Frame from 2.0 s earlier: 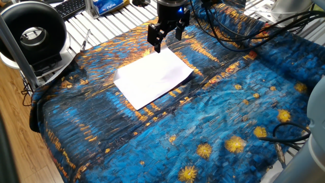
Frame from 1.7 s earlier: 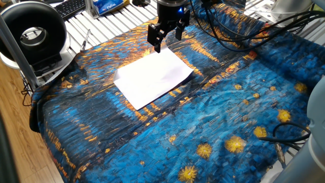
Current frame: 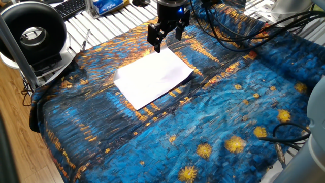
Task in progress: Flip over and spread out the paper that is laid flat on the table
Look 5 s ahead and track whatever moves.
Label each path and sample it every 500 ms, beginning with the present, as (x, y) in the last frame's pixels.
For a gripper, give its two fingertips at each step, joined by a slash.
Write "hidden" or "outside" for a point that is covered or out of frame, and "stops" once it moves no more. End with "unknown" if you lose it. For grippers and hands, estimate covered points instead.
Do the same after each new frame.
gripper: (157, 51)/(177, 40) (162, 46)/(162, 46) (156, 44)/(156, 44) (154, 46)/(155, 45) (144, 55)/(144, 55) (136, 61)/(136, 61) (134, 64)/(134, 64) (134, 64)/(135, 64) (135, 64)/(135, 63) (136, 64)/(136, 63) (139, 66)/(139, 66)

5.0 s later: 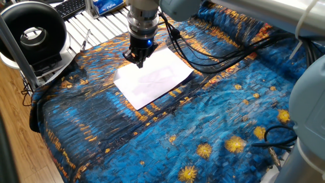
gripper: (138, 65)/(138, 65) (142, 68)/(143, 67) (135, 72)/(142, 69) (124, 77)/(133, 73) (116, 79)/(127, 74) (119, 78)/(125, 76) (121, 79)/(129, 75) (118, 79)/(127, 75) (116, 76)/(125, 72) (111, 75)/(120, 70) (109, 75)/(118, 71)

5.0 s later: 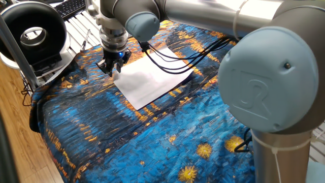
white sheet of paper: (151, 77) (151, 77) (153, 76) (155, 69) (158, 67) (160, 67) (162, 64) (161, 62) (158, 59) (158, 56) (160, 49)
gripper: (109, 75)/(118, 71) (112, 75)/(118, 72) (116, 74)/(119, 73) (119, 72)/(119, 72) (124, 71)/(124, 71) (129, 68)/(129, 68) (134, 65)/(134, 65) (130, 63)/(130, 63) (126, 58)/(126, 58) (130, 52)/(131, 52) (141, 37)/(142, 37)

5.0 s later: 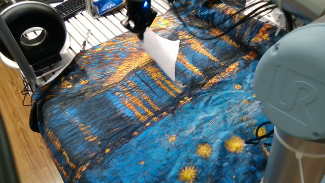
white sheet of paper: (160, 49) (160, 46) (153, 41) (147, 37) (142, 36) (138, 34) (136, 32) (133, 26) (134, 25) (131, 29) (119, 41)
gripper: (140, 39)/(140, 38) (143, 33)/(143, 33) (138, 27)/(138, 27) (135, 23)/(136, 22) (132, 24)/(132, 24) (134, 24)/(134, 23) (133, 14)/(134, 14) outside outside outside (113, 13)/(114, 12)

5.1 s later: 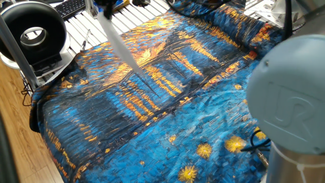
white sheet of paper: (117, 44) (108, 52) (100, 62) (110, 63) (119, 59) (122, 57) (123, 55) (123, 52) (126, 53) (122, 59) (110, 70)
gripper: (106, 18)/(107, 18) (89, 26)/(89, 26) (88, 29)/(88, 29) (110, 32)/(111, 32) (133, 32)/(133, 32) (143, 28)/(143, 28) (138, 28)/(138, 27) (128, 26)/(129, 26) (116, 30)/(117, 30) (110, 35)/(110, 35) (93, 40)/(94, 40)

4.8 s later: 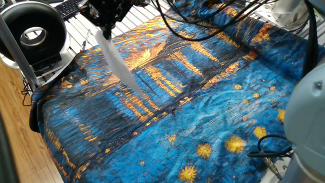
white sheet of paper: (117, 64) (102, 76) (100, 76) (112, 66) (119, 63) (122, 59) (125, 56) (125, 55) (124, 53) (122, 50) (133, 58)
gripper: (106, 37)/(107, 37) (82, 41)/(83, 41) (94, 43)/(94, 43) (127, 41)/(127, 41) (139, 35)/(139, 35) (147, 29)/(147, 29) (150, 26)/(150, 26) (150, 26)/(150, 26) (150, 23)/(150, 23) (145, 19)/(148, 17) (141, 19)/(144, 15)

